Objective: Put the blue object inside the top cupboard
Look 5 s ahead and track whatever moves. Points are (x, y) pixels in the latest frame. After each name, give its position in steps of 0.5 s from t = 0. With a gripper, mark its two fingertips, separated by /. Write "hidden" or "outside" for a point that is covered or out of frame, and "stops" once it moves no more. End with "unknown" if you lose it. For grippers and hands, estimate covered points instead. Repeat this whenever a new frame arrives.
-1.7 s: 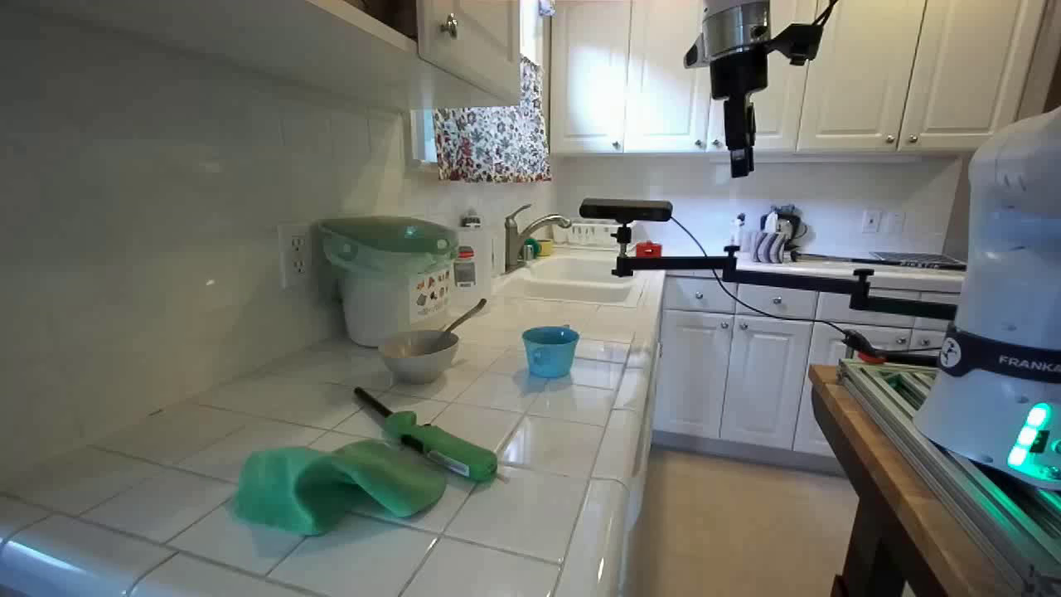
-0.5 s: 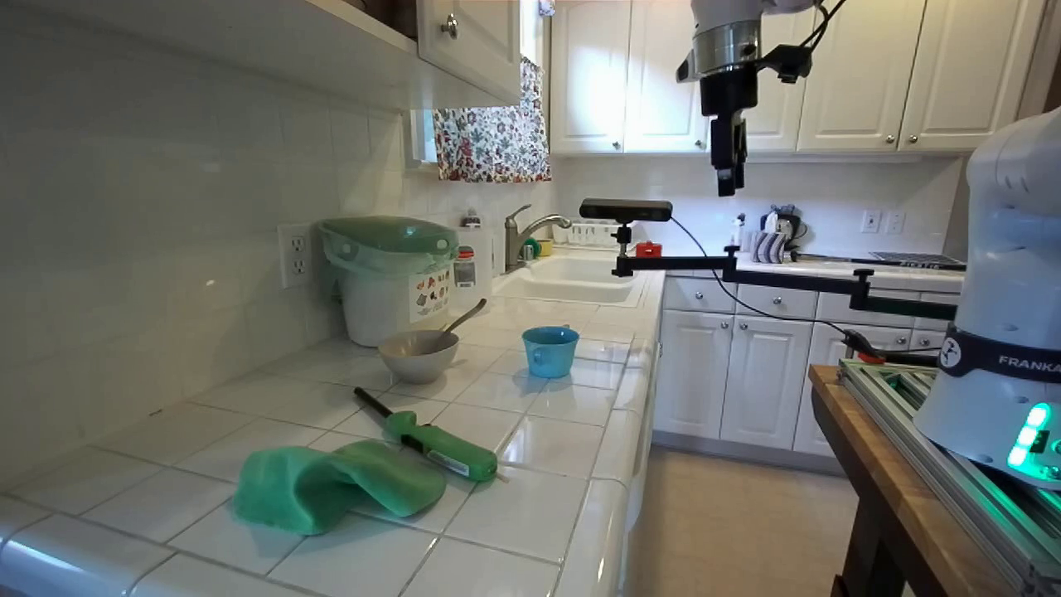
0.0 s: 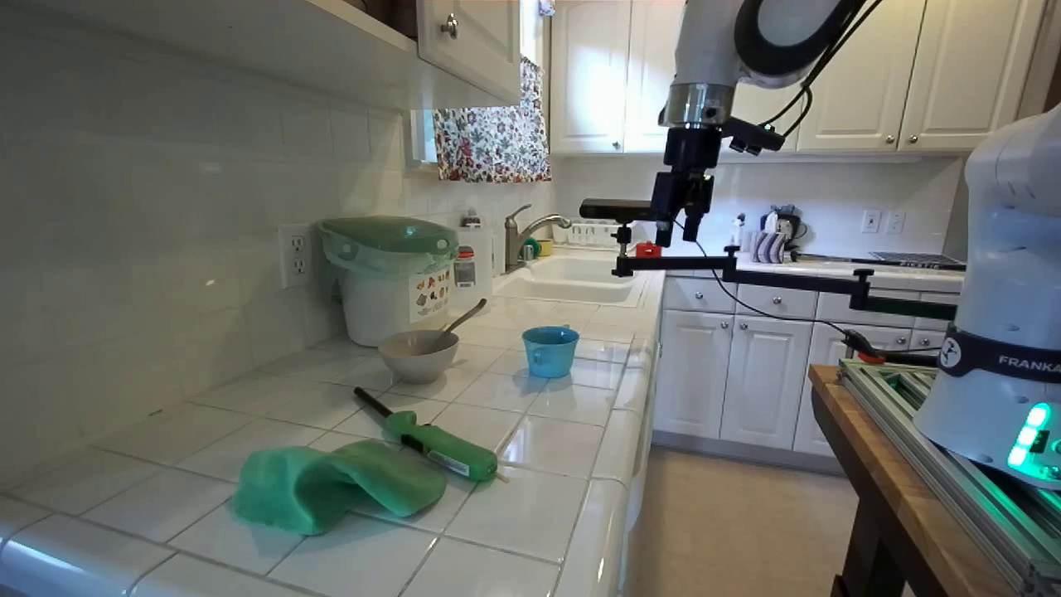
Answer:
gripper: (687, 242)/(663, 247) (689, 268)/(656, 270) (690, 286)/(651, 291) (676, 293)/(630, 298) (671, 311)/(622, 314) (648, 323)/(597, 323) (634, 333)/(584, 331) (622, 338)/(571, 334) (613, 342)/(572, 338) (592, 343)/(580, 342) (578, 338)/(575, 338)

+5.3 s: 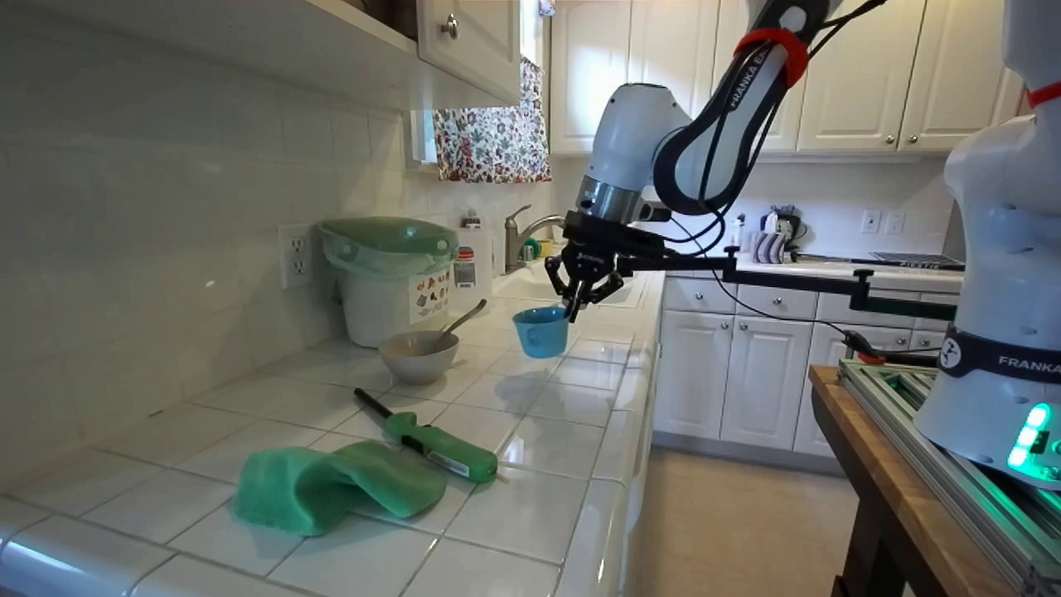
blue plastic cup: (542, 332) (537, 269) (547, 215) (555, 173) (534, 121) (467, 43) (402, 11) hidden hidden hidden hidden
gripper: (569, 320)/(567, 320) (567, 258)/(565, 257) (588, 210)/(585, 209) (592, 158)/(588, 156) (573, 114)/(569, 112) (513, 36)/(509, 33) outside outside outside outside outside

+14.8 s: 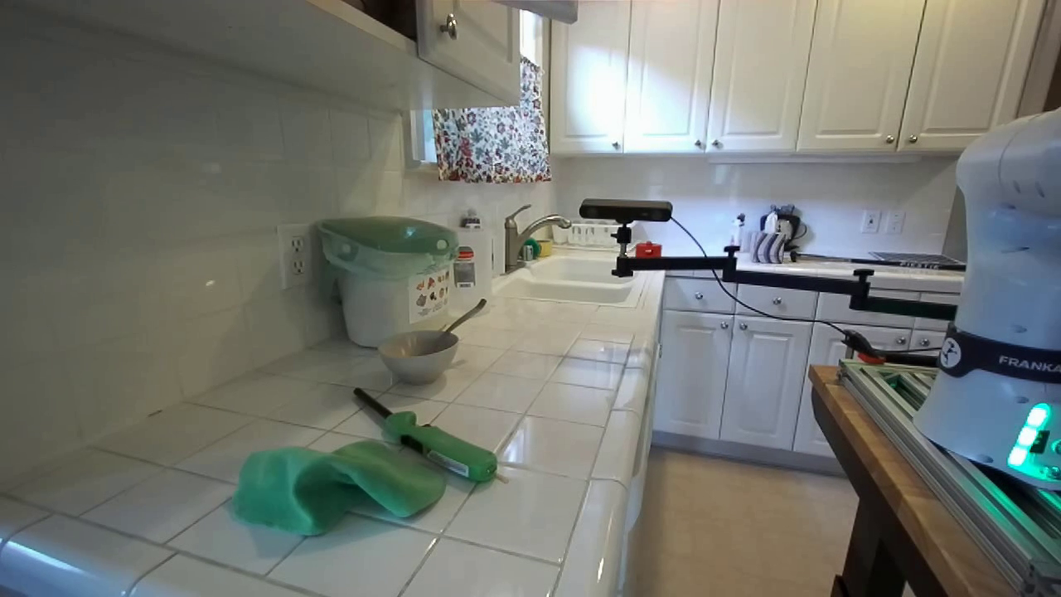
white cupboard door: (547, 7) (535, 8) (535, 8) (537, 8) (537, 8) (532, 8) (517, 9) (503, 10) (481, 11) (453, 13) (392, 15)

